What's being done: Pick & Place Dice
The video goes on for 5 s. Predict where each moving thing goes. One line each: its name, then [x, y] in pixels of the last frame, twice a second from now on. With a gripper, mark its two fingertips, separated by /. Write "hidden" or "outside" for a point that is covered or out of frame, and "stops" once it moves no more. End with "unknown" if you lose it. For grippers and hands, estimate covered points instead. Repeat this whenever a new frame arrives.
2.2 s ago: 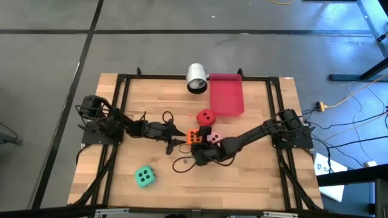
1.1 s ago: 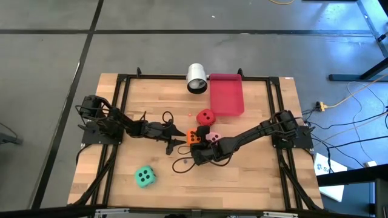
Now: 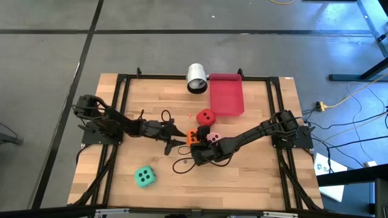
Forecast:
large orange die: [194, 137] [194, 136] [194, 136] [194, 135] [194, 132] [199, 123] [209, 107] [224, 99] [233, 99] [232, 102] [231, 104]
red plastic tray: [227, 94] [227, 94] [227, 94] [227, 94] [227, 94] [230, 95] [235, 96] stops
robot's left gripper: [186, 143]/[185, 149] [179, 136]/[178, 143] stops
robot's right gripper: [196, 145]/[196, 137] [196, 143]/[196, 137] [196, 141]/[195, 137] [196, 139]/[196, 138] [195, 137]/[195, 137] [201, 128]/[201, 128] [212, 112]/[212, 112] [228, 101]/[228, 101] [233, 102]/[233, 102] [231, 102]/[231, 102] [232, 102]/[235, 96]

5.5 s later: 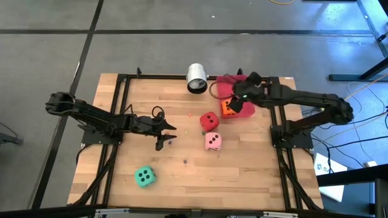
robot's left gripper: [176, 134]/[176, 141] [176, 134]/[176, 141] [176, 134]/[176, 141] [176, 134]/[176, 141] [176, 134]/[176, 141] [176, 134]/[176, 141] [176, 134]/[176, 141] [176, 131]/[176, 138] [174, 130]/[174, 137] [166, 130]/[167, 136] [167, 129]/[168, 136]
robot's right gripper: [231, 94]/[239, 83] [238, 98]/[244, 89] [241, 107]/[246, 100] [238, 108]/[241, 104] [233, 110]/[233, 110] [235, 103]/[236, 102] [232, 104]/[232, 104] [224, 98]/[224, 98] [203, 113]/[203, 106] [192, 138]/[190, 126] [183, 130]/[183, 118]

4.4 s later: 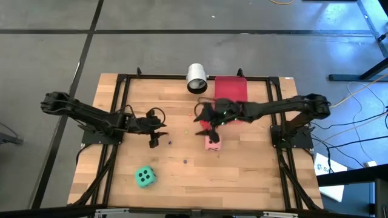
tiny orange-red die: [167, 134] [167, 134] [167, 134] [167, 134] [167, 134] [167, 134] [167, 133] [171, 122] [182, 117] [188, 117] [189, 117]
robot's left gripper: [166, 129]/[167, 136] [167, 130]/[167, 136] [165, 130]/[165, 136] [167, 134]/[167, 140] [168, 134]/[169, 141] [167, 136]/[167, 139] [168, 135]/[168, 136] [172, 123]/[172, 124] [184, 118]/[184, 119] [190, 119]/[190, 120] [190, 120]/[190, 121]
robot's right gripper: [195, 135]/[193, 123] [183, 133]/[183, 120] [182, 134]/[181, 121] [189, 134]/[190, 122] [189, 134]/[190, 122] [189, 135]/[190, 122] [189, 135]/[190, 122] [197, 126]/[200, 113] [197, 129]/[196, 117] [193, 126]/[192, 117] [193, 123]/[191, 114]

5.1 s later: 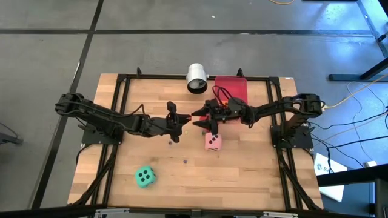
tiny orange-red die: [189, 117] [190, 117] [190, 117] [191, 117] [192, 117] [192, 117] [192, 117] [192, 117] [193, 117] [204, 106] [223, 97]
robot's left gripper: [190, 120]/[190, 121] [192, 120]/[192, 121] [192, 119]/[192, 120] [192, 120]/[192, 121] [193, 119]/[193, 120] [193, 120]/[193, 121] [193, 120]/[193, 121] [193, 119]/[193, 122] [193, 119]/[193, 126] [184, 113]/[186, 120] [177, 114]/[178, 122]
robot's right gripper: [193, 122]/[191, 114] [192, 120]/[191, 112] [192, 121]/[191, 113] [192, 121]/[191, 113] [191, 119]/[191, 115] [191, 118]/[191, 115] [191, 118]/[191, 116] [192, 118]/[191, 117] [192, 118]/[192, 116] [202, 109]/[201, 107] [230, 90]/[231, 88]

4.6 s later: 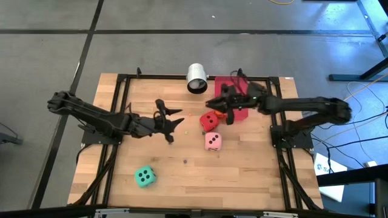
tiny orange-red die: [207, 104] [228, 95] [242, 93] [239, 101] hidden hidden hidden hidden hidden hidden hidden
robot's left gripper: [182, 113]/[184, 121] [176, 114]/[177, 122] [171, 112]/[172, 120] [169, 113]/[169, 121] stops
robot's right gripper: [207, 104]/[207, 102] [232, 90]/[233, 88] [242, 94]/[243, 92] [238, 101]/[239, 100] [235, 99]/[236, 97] [237, 84]/[238, 83] stops

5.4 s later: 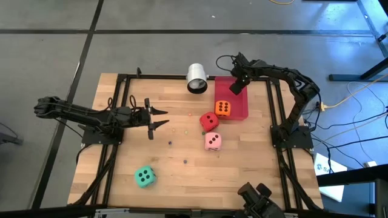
robot's left gripper: [168, 115]/[169, 122] [168, 115]/[169, 122] [168, 115]/[169, 122] [168, 112]/[169, 119] [167, 113]/[169, 120] [164, 118]/[165, 125] [157, 125]/[156, 133] [154, 136]/[152, 143] [142, 165]/[139, 169] [131, 187]/[131, 190] [132, 182]/[132, 185]
robot's right gripper: [239, 85]/[240, 84] [239, 85]/[241, 83] [239, 85]/[242, 82] [239, 81]/[242, 78] [220, 74]/[221, 71] [211, 94]/[210, 89] [215, 117]/[213, 112] [207, 129]/[205, 124] [200, 138]/[199, 133] stops

